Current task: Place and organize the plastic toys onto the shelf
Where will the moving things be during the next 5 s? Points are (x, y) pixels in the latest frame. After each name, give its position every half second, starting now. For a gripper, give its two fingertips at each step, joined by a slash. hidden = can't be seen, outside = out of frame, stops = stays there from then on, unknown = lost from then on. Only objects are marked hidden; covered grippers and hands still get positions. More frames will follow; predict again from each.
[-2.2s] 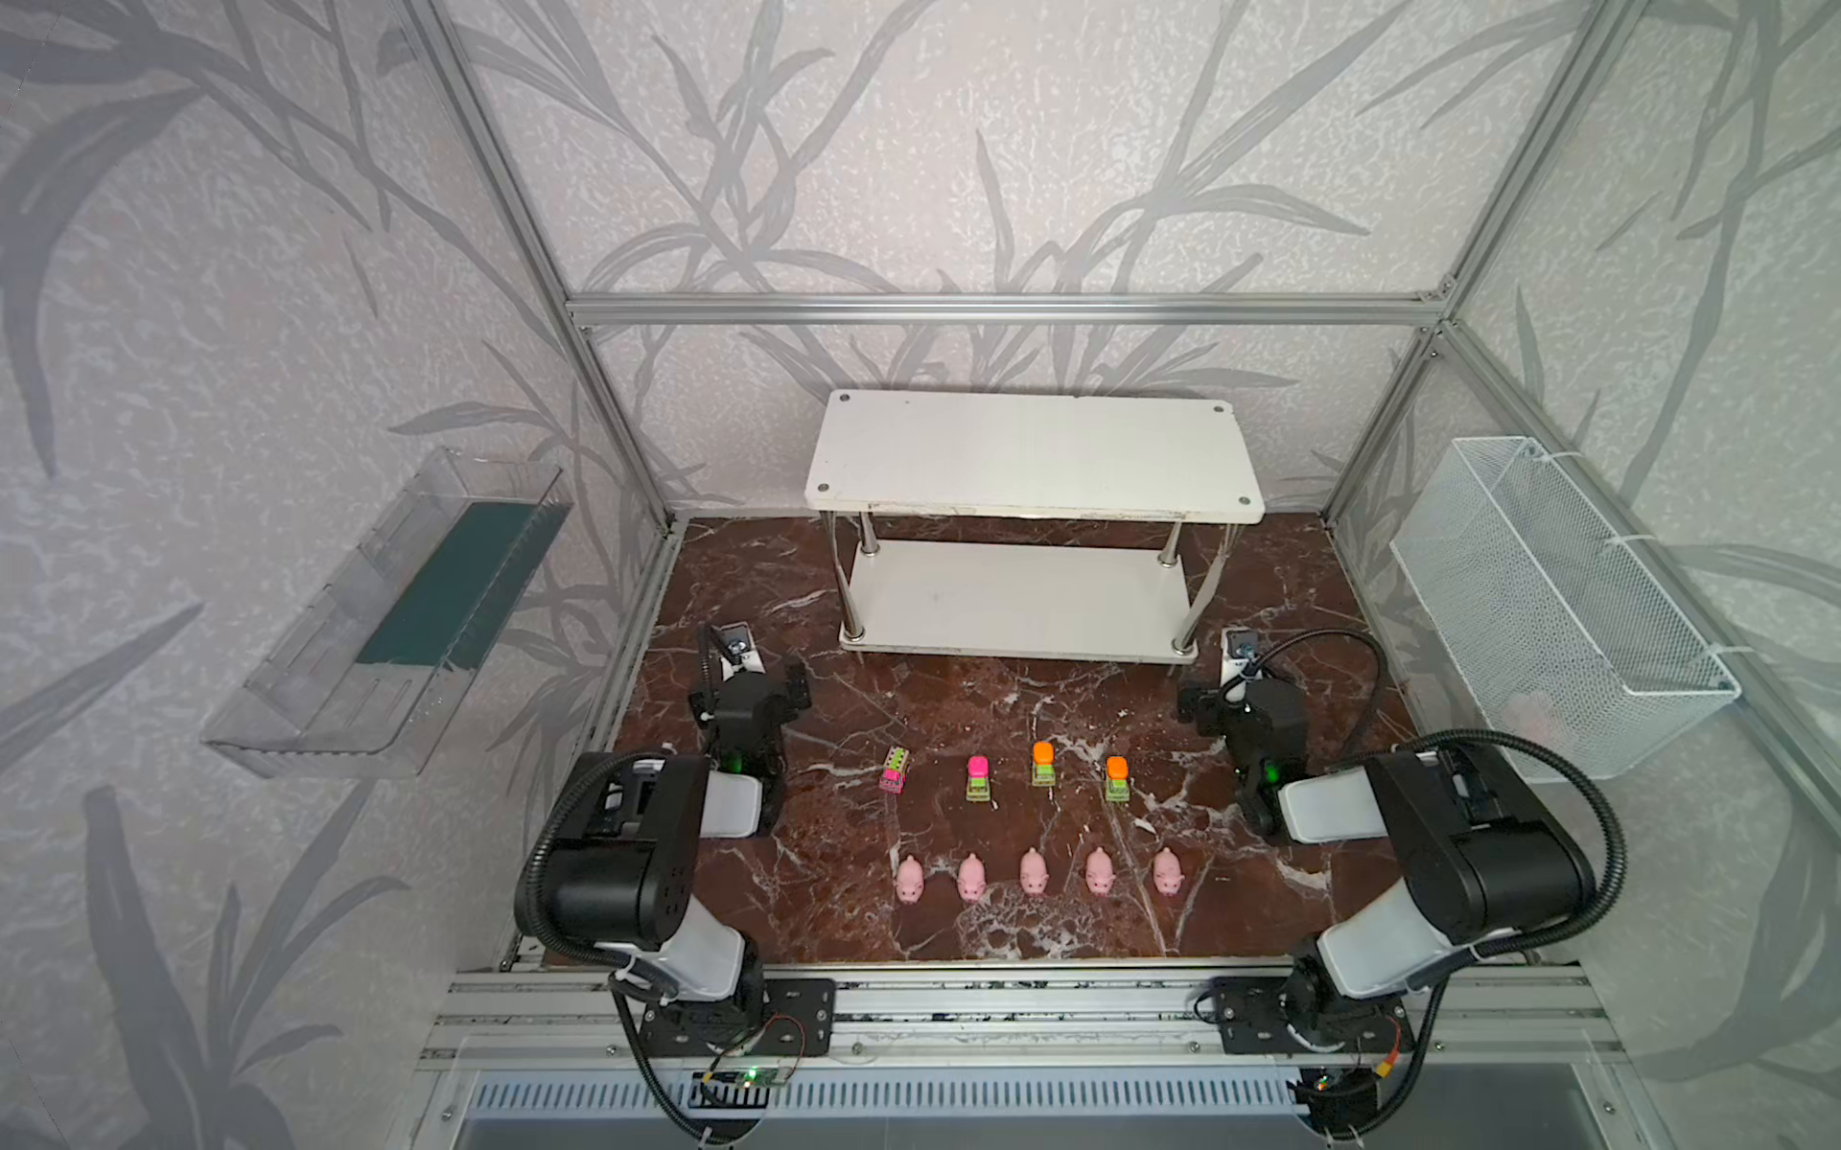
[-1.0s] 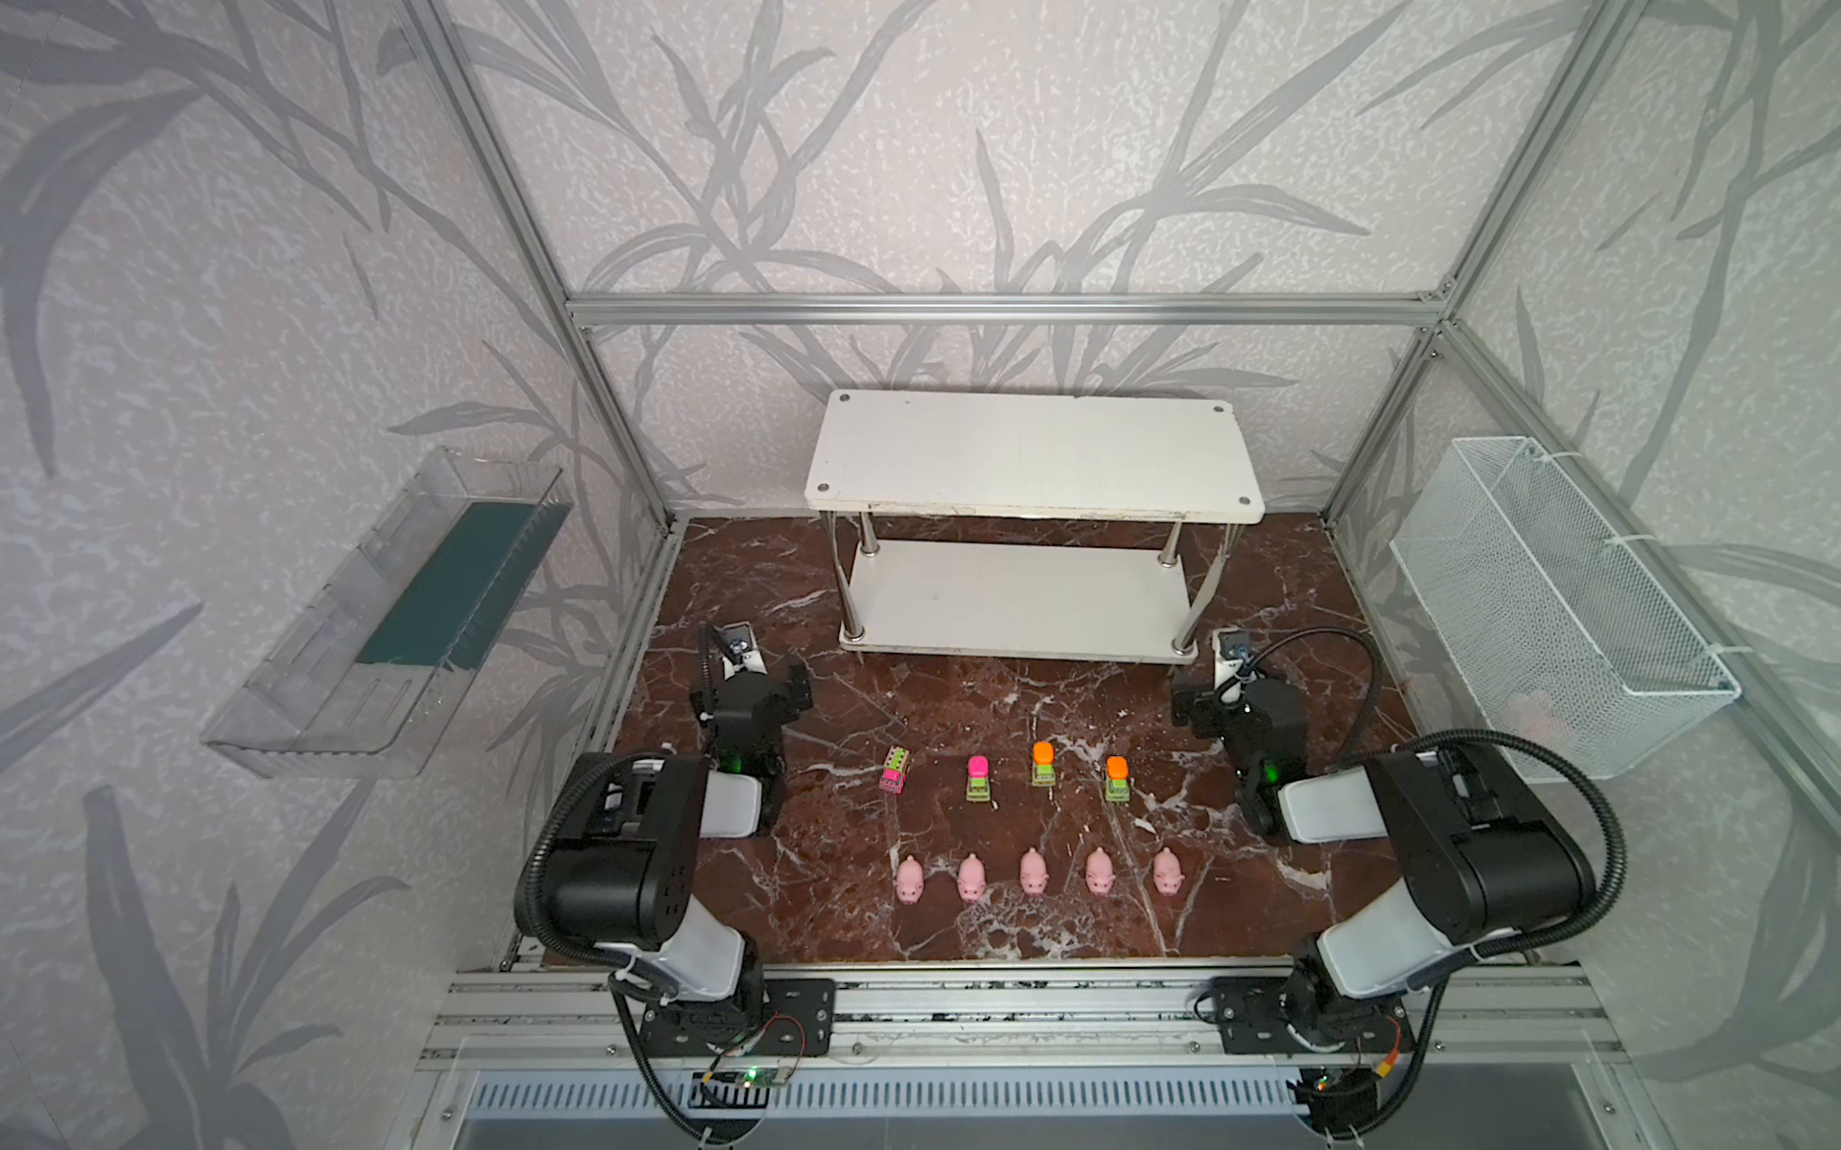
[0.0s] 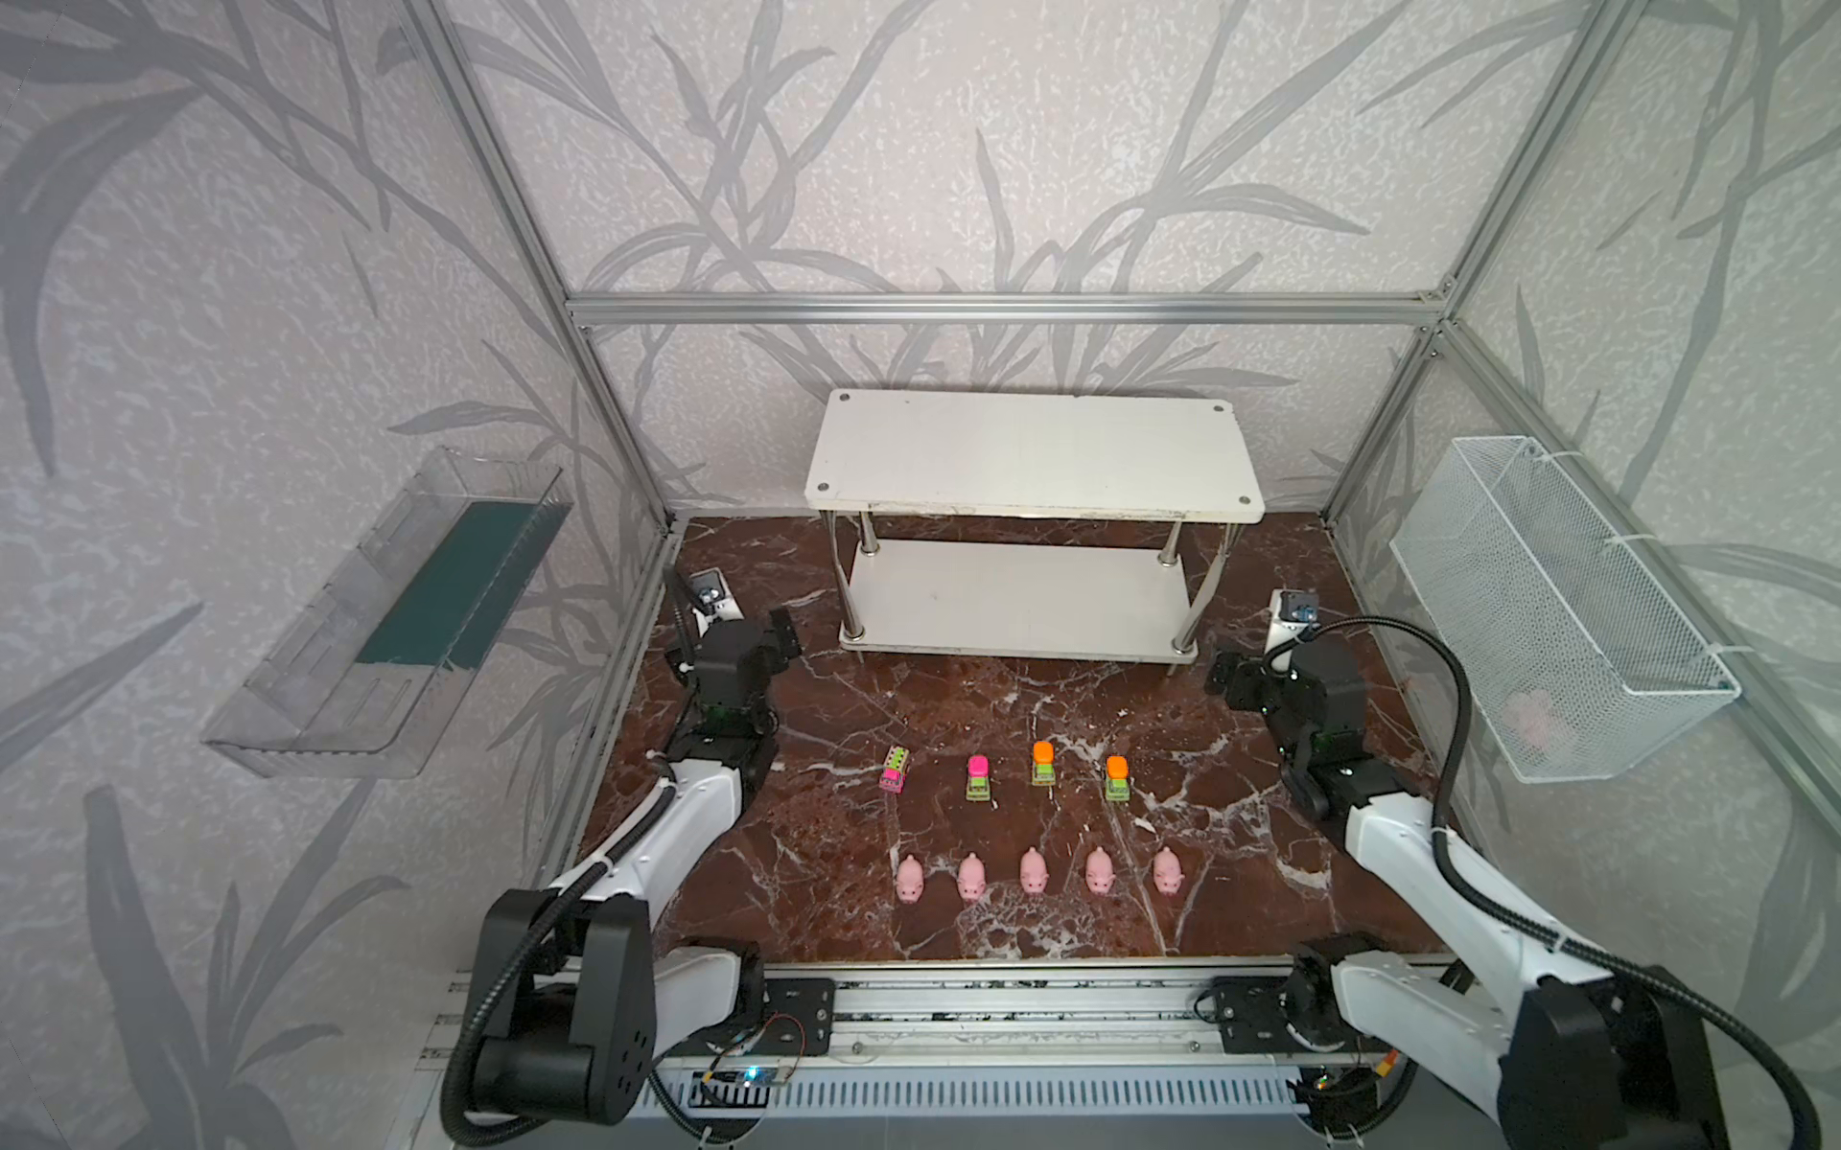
robot's left gripper: (694, 624)/(767, 601) (729, 626)/(803, 603) (727, 637)/(800, 613) (734, 637)/(807, 614) stops
robot's right gripper: (1215, 637)/(1287, 641) (1174, 734)/(1235, 739) (1159, 820)/(1216, 823) (1140, 851)/(1197, 852) (1138, 859)/(1187, 861) (1141, 869)/(1189, 870) (1153, 873)/(1180, 874) (1151, 811)/(1170, 810) (1122, 680)/(1140, 679) (1124, 636)/(1141, 635) (1119, 623)/(1135, 622)

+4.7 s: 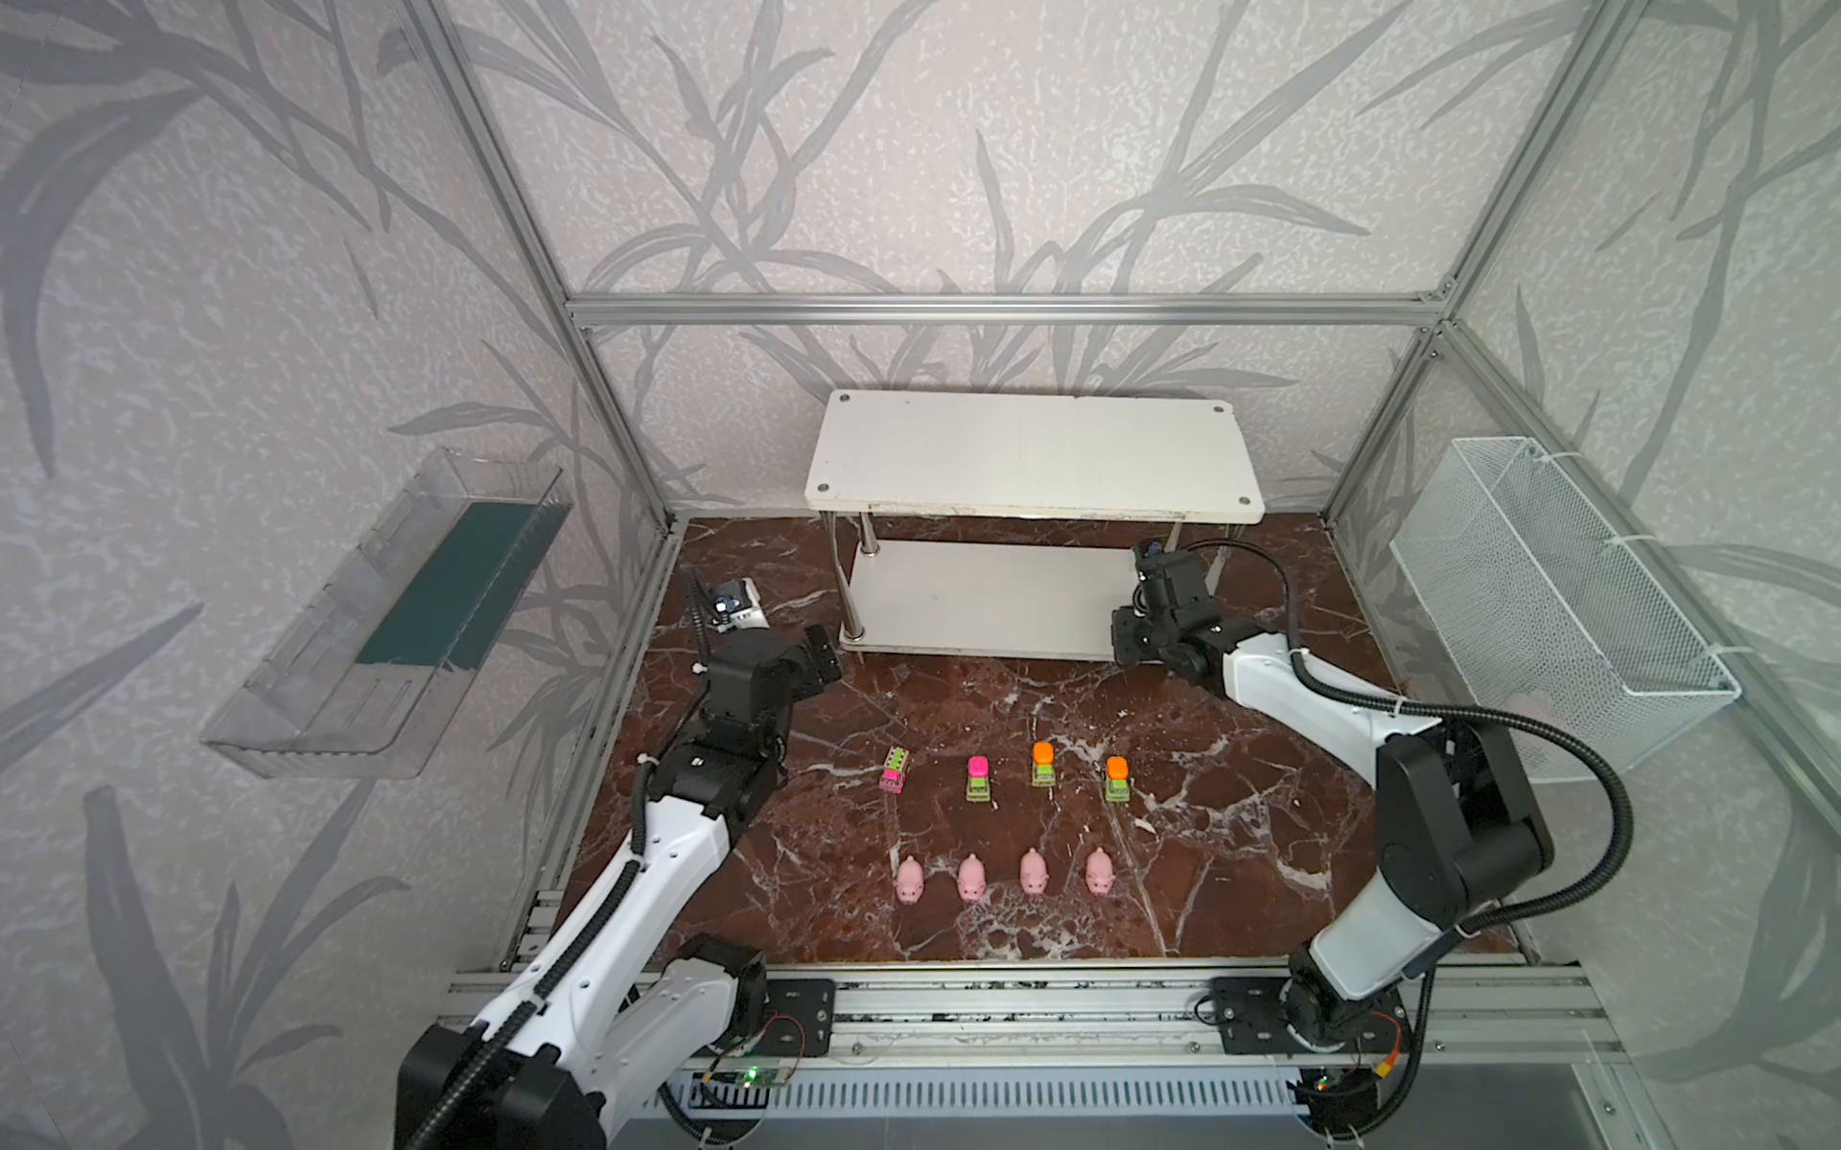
robot's right gripper: (1121, 623)/(1137, 621) (1122, 624)/(1138, 623) (1127, 610)/(1144, 609) (1126, 611)/(1146, 610) (1122, 611)/(1150, 611) (1125, 620)/(1156, 620) (1137, 609)/(1170, 610) (1118, 698)/(1160, 692) (1103, 845)/(1152, 834) (1080, 867)/(1126, 857) (1074, 875)/(1120, 865)

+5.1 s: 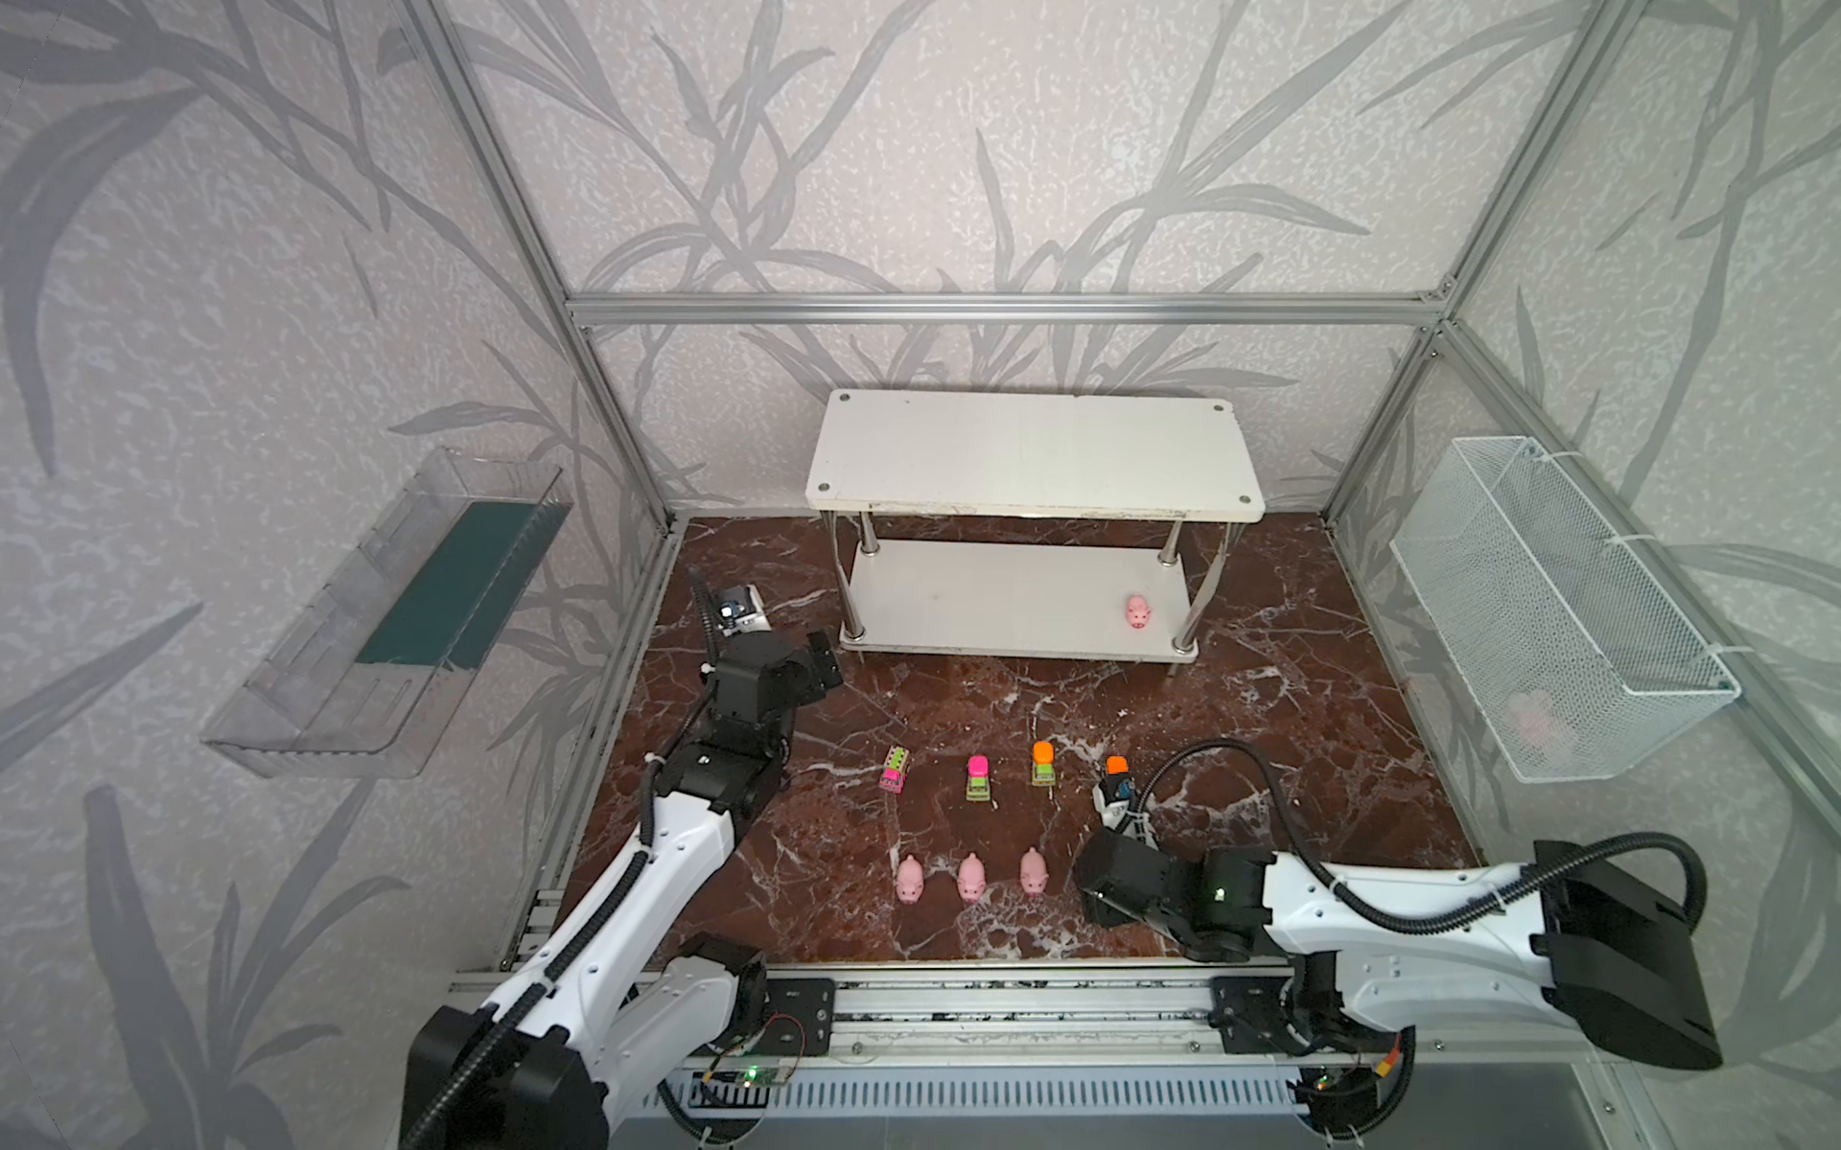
robot's right gripper: (1075, 874)/(1118, 866) (1081, 880)/(1117, 873) (1088, 879)/(1110, 874) (1099, 755)/(1121, 752) (1082, 662)/(1102, 658) (1076, 634)/(1096, 631) (1073, 631)/(1091, 628) (1075, 616)/(1093, 613) stops

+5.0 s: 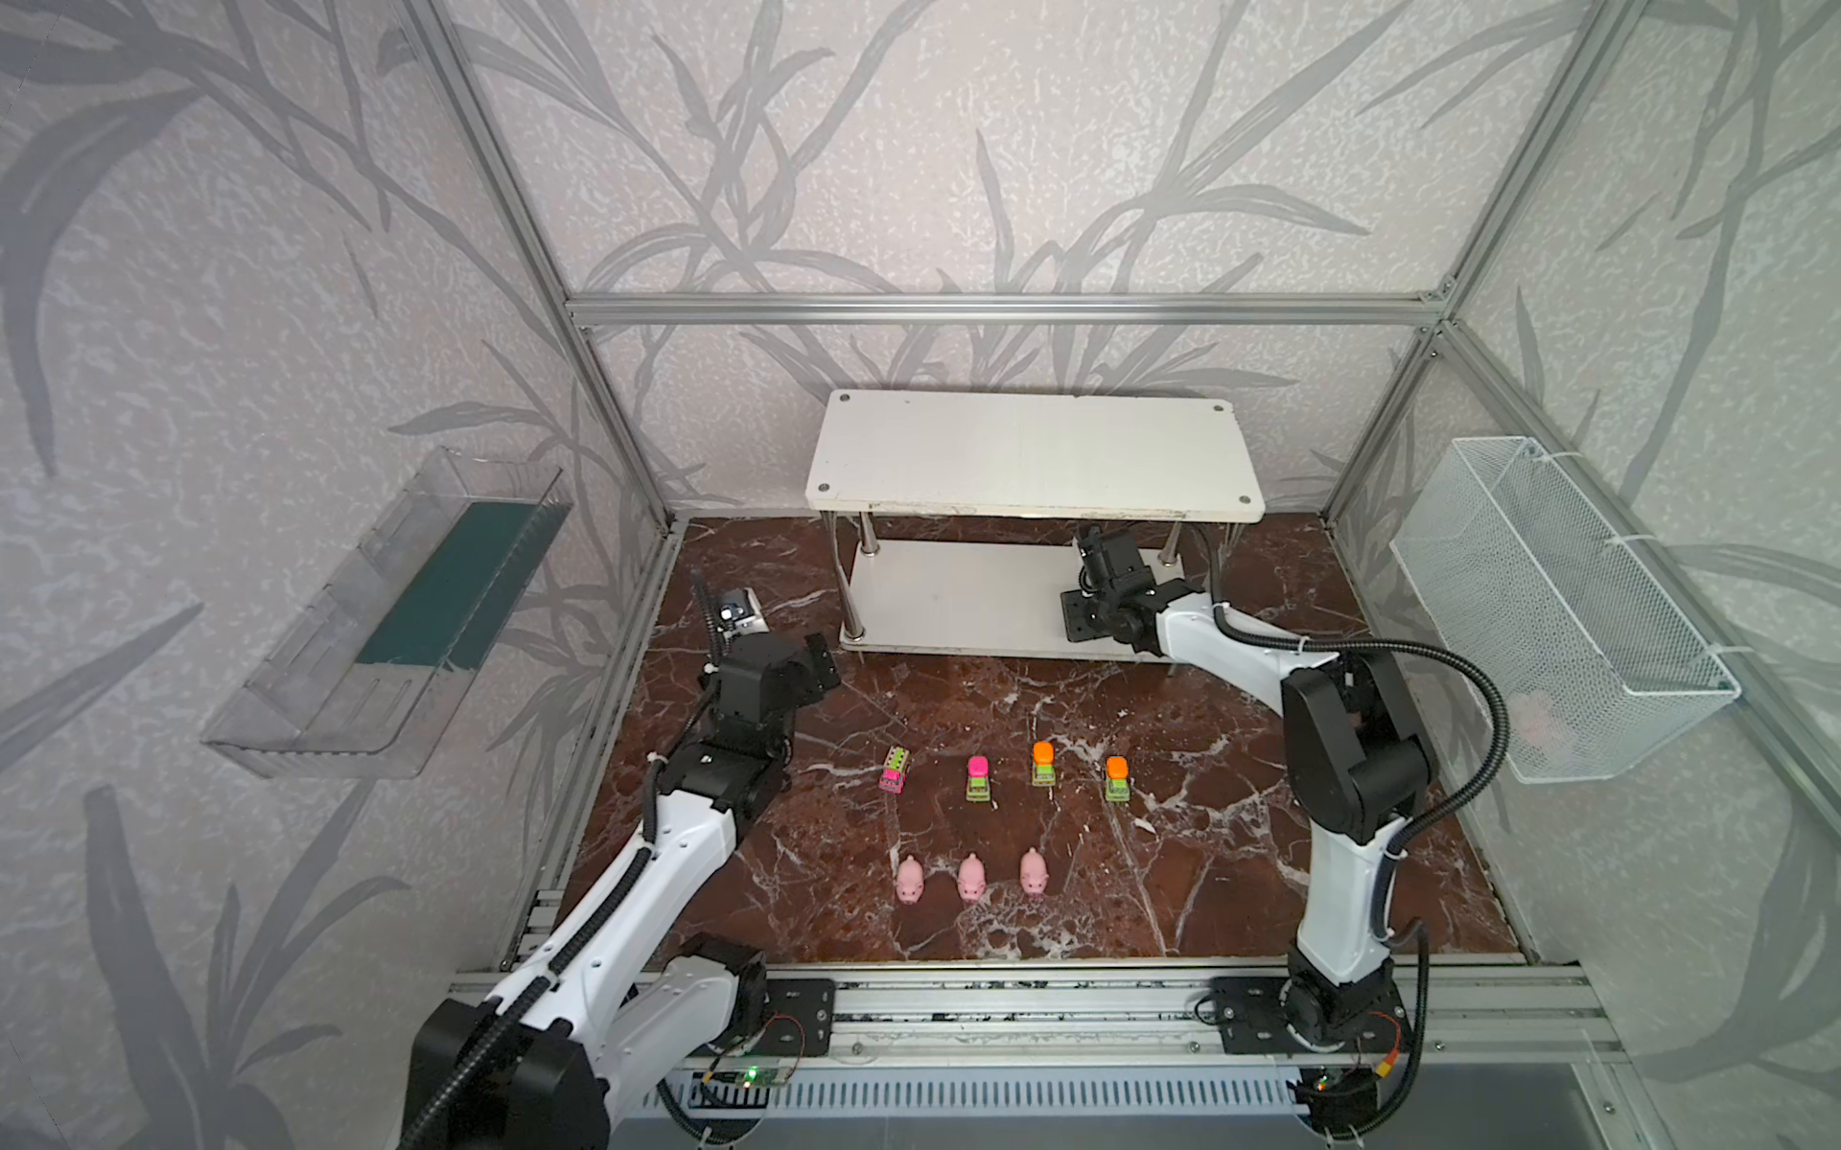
robot's right gripper: (1067, 610)/(1098, 604) (1072, 612)/(1107, 606) (1071, 669)/(1112, 659) (1043, 824)/(1084, 801) (1027, 893)/(1072, 867) (1007, 898)/(1051, 872) (1010, 889)/(1043, 871) (1013, 882)/(1031, 872) (1010, 836)/(1028, 827) (1012, 663)/(1032, 659) (1016, 639)/(1034, 637)

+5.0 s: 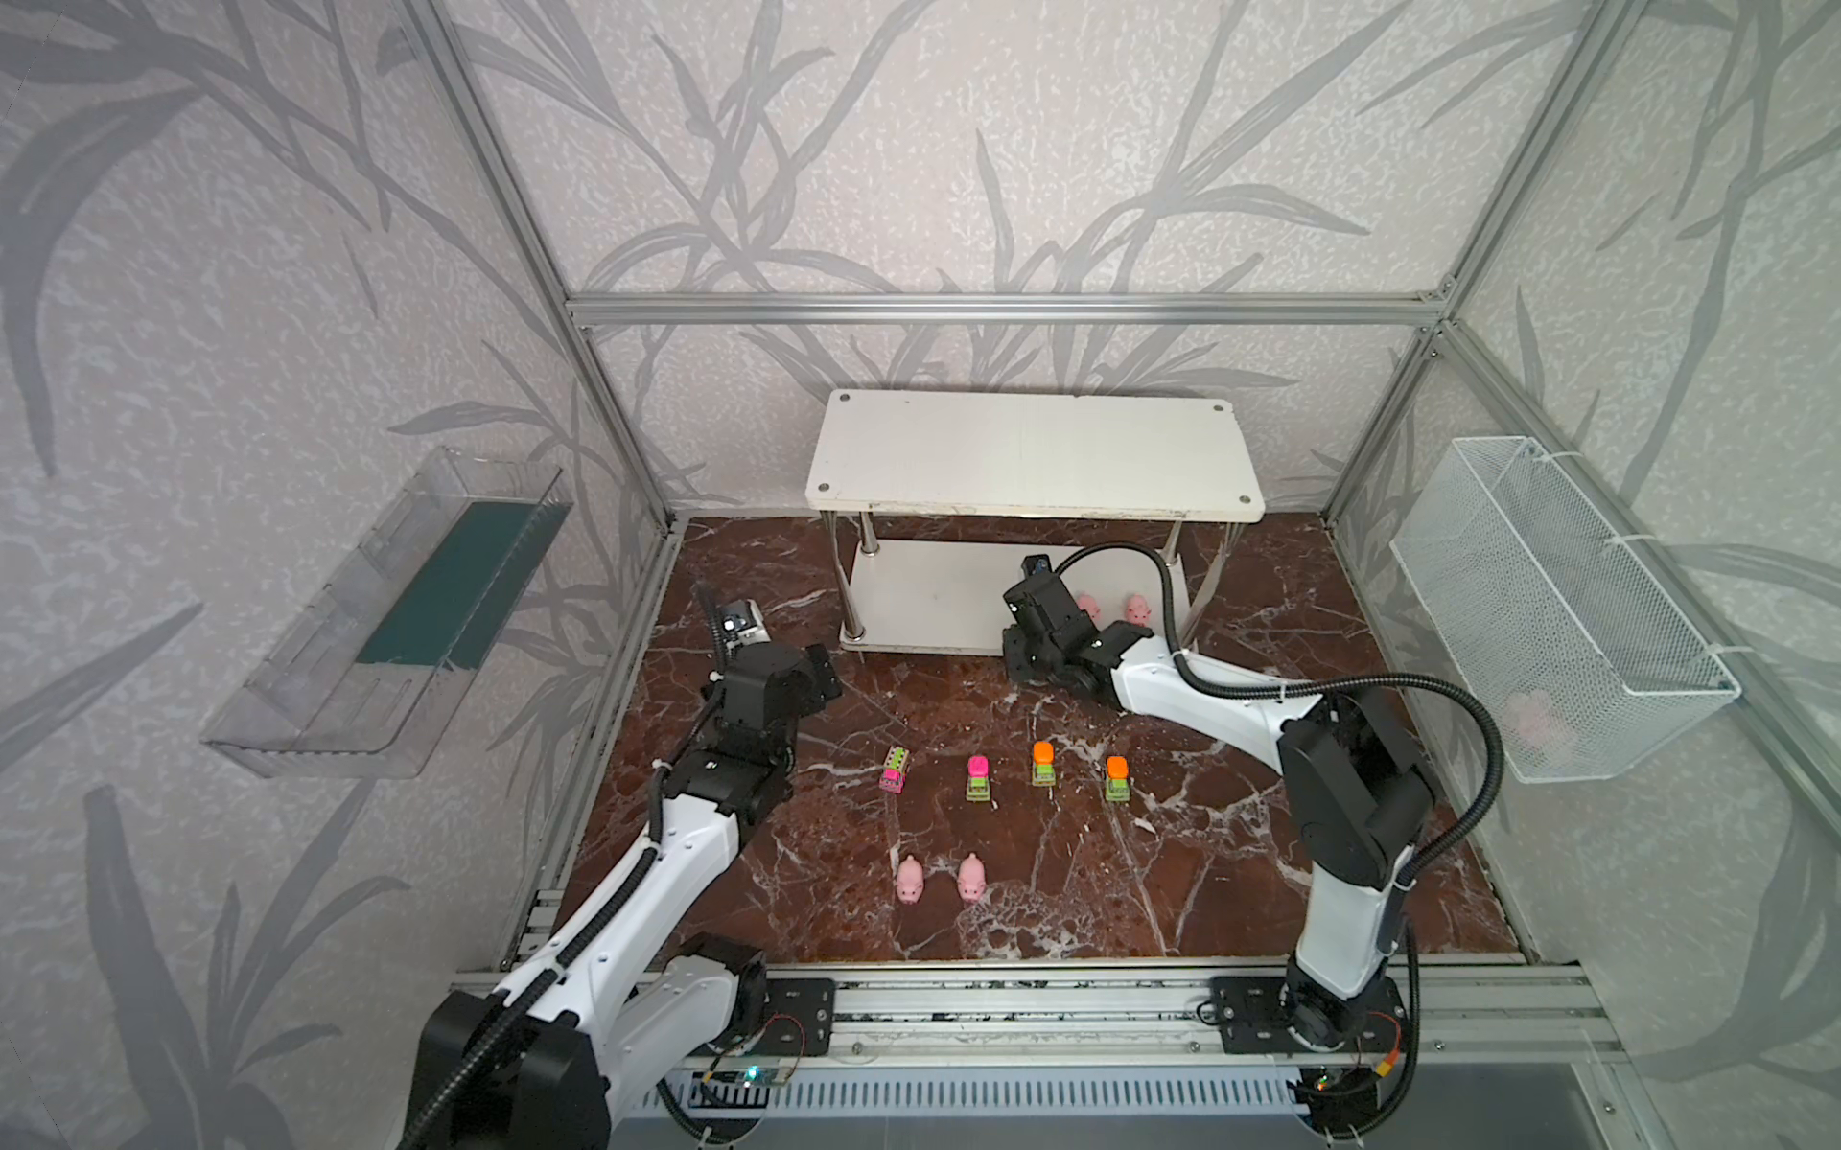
robot's left gripper: (745, 667)/(816, 643) (747, 669)/(817, 645) (747, 669)/(817, 646) (747, 669)/(817, 646) (747, 670)/(817, 646) (747, 669)/(817, 646) (747, 670)/(816, 647) (793, 694)/(863, 674) (861, 831)/(931, 827) (868, 872)/(935, 873) (876, 882)/(934, 884)
robot's right gripper: (1016, 639)/(1034, 637) (1025, 618)/(1042, 617) (1020, 596)/(1038, 596) (1023, 606)/(1041, 606) (1021, 605)/(1047, 605) (1020, 600)/(1052, 601) (1025, 607)/(1057, 609) (1051, 677)/(1081, 673) (1081, 757)/(1112, 749) (1099, 784)/(1130, 778) (1102, 790)/(1133, 785)

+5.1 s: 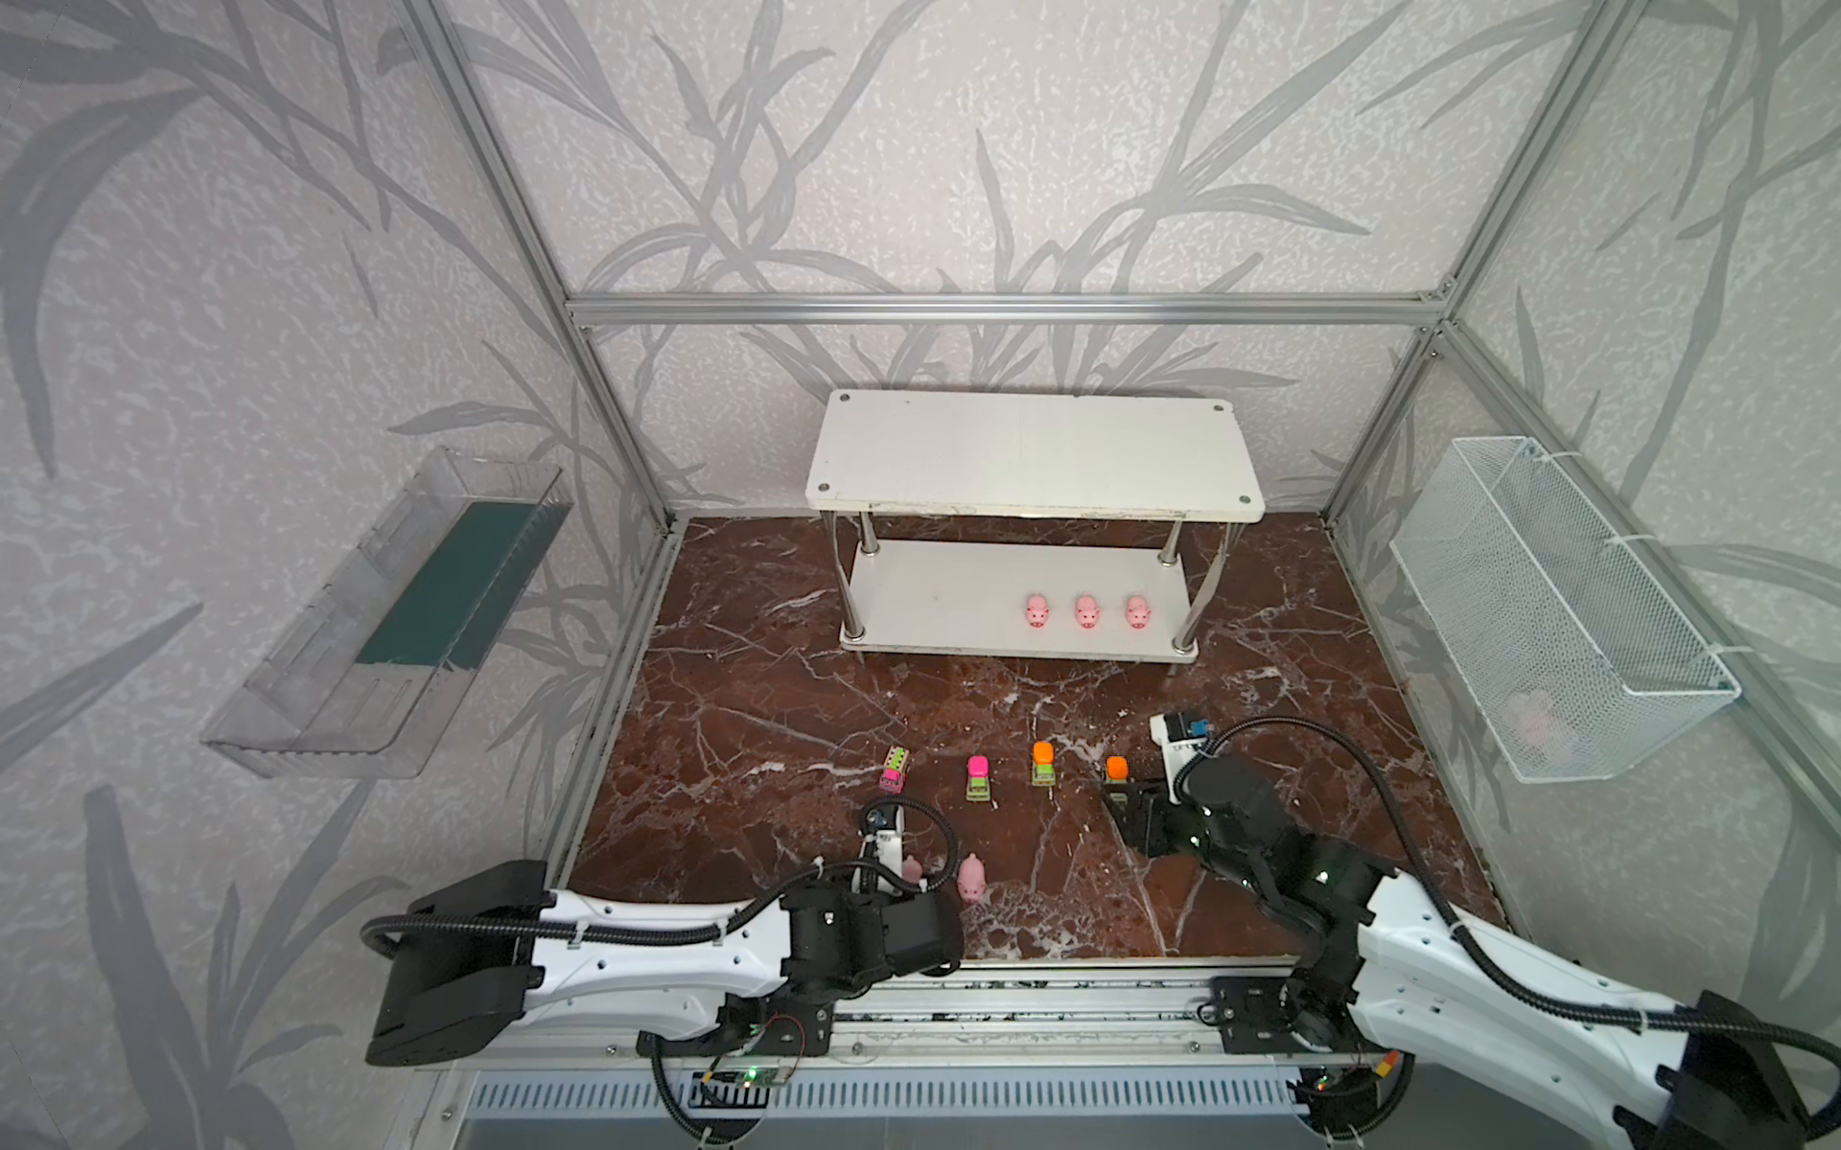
robot's left gripper: (879, 882)/(935, 883) (887, 883)/(935, 884) (893, 885)/(931, 888) (901, 885)/(925, 886) (896, 877)/(918, 878) (902, 764)/(926, 762) (945, 682)/(968, 682) (978, 629)/(999, 628) (983, 610)/(1003, 609) stops
robot's right gripper: (1102, 791)/(1133, 786) (1094, 790)/(1125, 786) (1091, 791)/(1121, 788) (1089, 793)/(1120, 790) (1089, 793)/(1119, 790) (1097, 785)/(1128, 782) (1117, 776)/(1148, 773) (1135, 776)/(1168, 773) stops

